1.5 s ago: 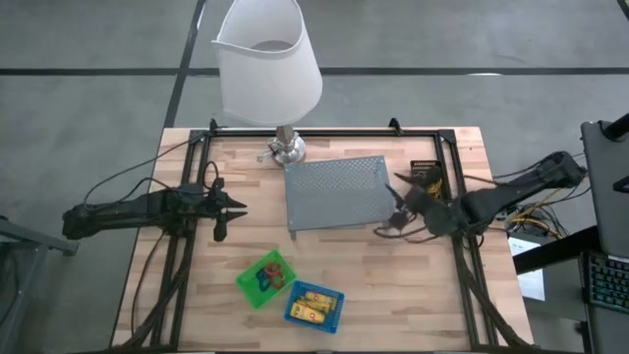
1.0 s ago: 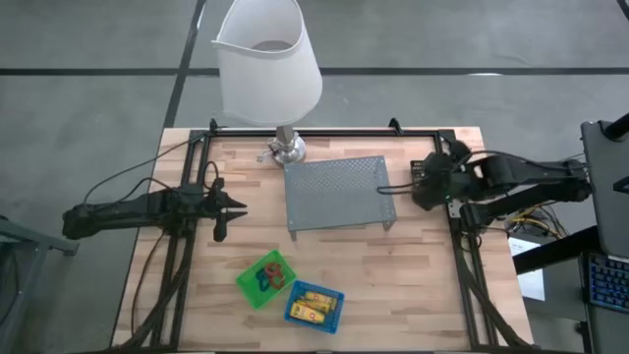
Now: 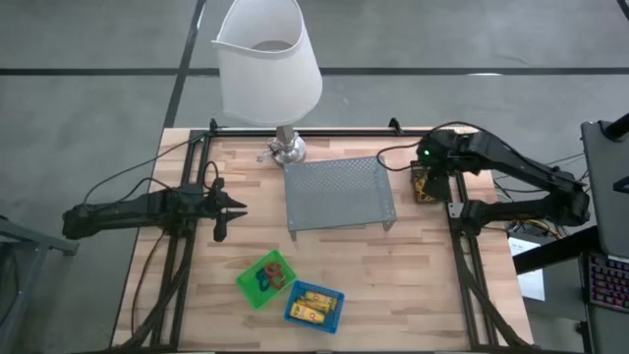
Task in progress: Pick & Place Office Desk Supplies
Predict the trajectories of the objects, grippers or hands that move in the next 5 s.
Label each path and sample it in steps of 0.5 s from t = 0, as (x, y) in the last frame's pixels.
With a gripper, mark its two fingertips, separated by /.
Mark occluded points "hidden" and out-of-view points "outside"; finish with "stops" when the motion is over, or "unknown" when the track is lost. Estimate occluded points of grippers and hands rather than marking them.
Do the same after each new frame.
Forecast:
black basket of rubber bands: (427, 182) (427, 182) (427, 182) (426, 179) (426, 179) (426, 179) (426, 179) (426, 179) (426, 180) (422, 184) (415, 193)
robot's right gripper: (434, 172)/(438, 164) (430, 166)/(433, 159) (424, 169)/(426, 163) (421, 166)/(423, 161) (419, 165)/(420, 162) (417, 171)/(418, 170) (419, 189)/(419, 189) (418, 193)/(418, 193) (413, 195)/(413, 195) (415, 209)/(415, 209) (416, 221)/(416, 221)

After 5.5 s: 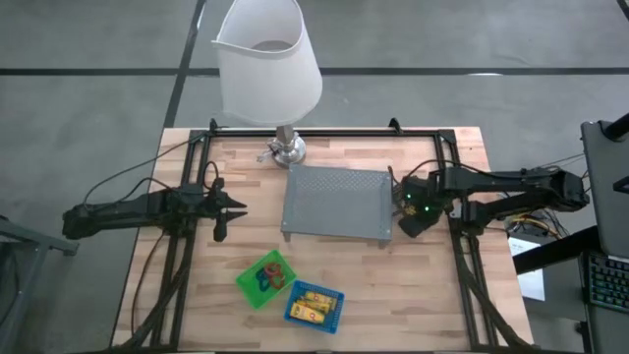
black basket of rubber bands: (415, 200) (414, 200) (414, 200) (414, 200) (414, 200) (415, 201) (416, 201) (414, 204) (411, 206) (409, 209) (413, 214)
robot's right gripper: (417, 232)/(417, 232) (402, 211)/(402, 211) (414, 199)/(414, 199) (417, 193)/(417, 193) (416, 193)/(415, 187) (408, 181)/(408, 172) (406, 184)/(404, 176) (406, 189)/(405, 181) (406, 187)/(406, 183) (410, 194)/(410, 193) (416, 196)/(416, 195)

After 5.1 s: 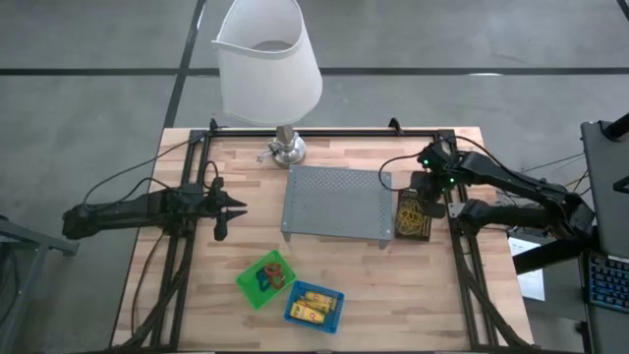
black basket of rubber bands: (414, 215) (415, 221) (418, 232) (419, 233) (418, 231) (406, 212) (393, 205) (387, 203) (381, 202) (377, 201) (375, 201)
robot's right gripper: (417, 197)/(417, 196) (416, 202)/(416, 201) (417, 213)/(417, 212) (416, 214)/(416, 214) (416, 213)/(416, 212) (409, 194)/(409, 194) (395, 186)/(395, 186) (385, 183)/(385, 182) stops

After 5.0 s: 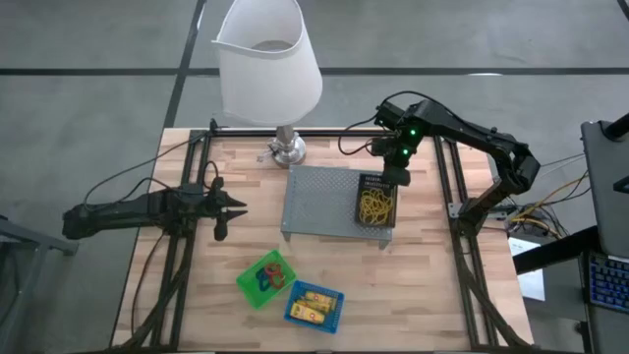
robot's right gripper: (382, 183)/(382, 182) (382, 186)/(381, 181) (382, 186)/(381, 180) (390, 177)/(389, 170) (386, 195)/(383, 187) (361, 228)/(360, 219) (333, 263)/(332, 254) (331, 289)/(330, 280) (339, 313)/(334, 305) (343, 323)/(338, 316) (341, 322)/(336, 317)

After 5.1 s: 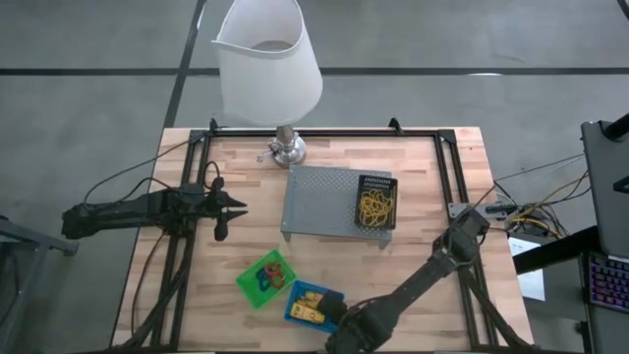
blue basket of glue sticks: (314, 307) (312, 305) (316, 300) (321, 295) (321, 295) (325, 290) (326, 285) (324, 280) (321, 271) (319, 247) (324, 211)
robot's right gripper: (341, 321)/(335, 316) (337, 315)/(332, 309) (335, 312)/(333, 310) (337, 317)/(337, 316) (333, 320)/(333, 320) (333, 314)/(333, 314) (337, 310)/(337, 309) (334, 300)/(334, 300) (331, 297)/(331, 297) (329, 272)/(329, 271) (329, 231)/(329, 231)

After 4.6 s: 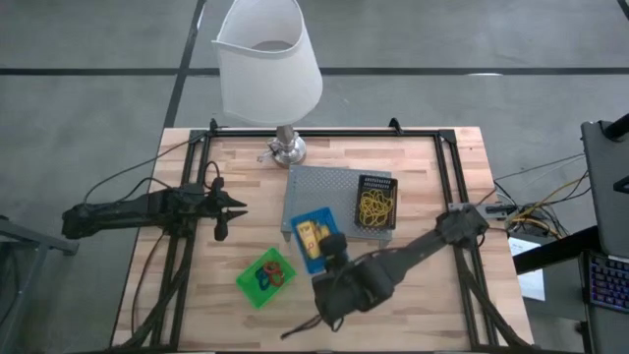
blue basket of glue sticks: (318, 240) (325, 204) (329, 199) (333, 198) stops
robot's right gripper: (328, 265)/(328, 264) (329, 227)/(329, 227) (331, 220)/(331, 219) (331, 214)/(331, 214) (333, 217)/(333, 217) (334, 219)/(334, 218) (334, 220)/(334, 217) (330, 224)/(333, 213) (326, 224)/(329, 210) (316, 237)/(316, 221) (323, 240)/(321, 224)

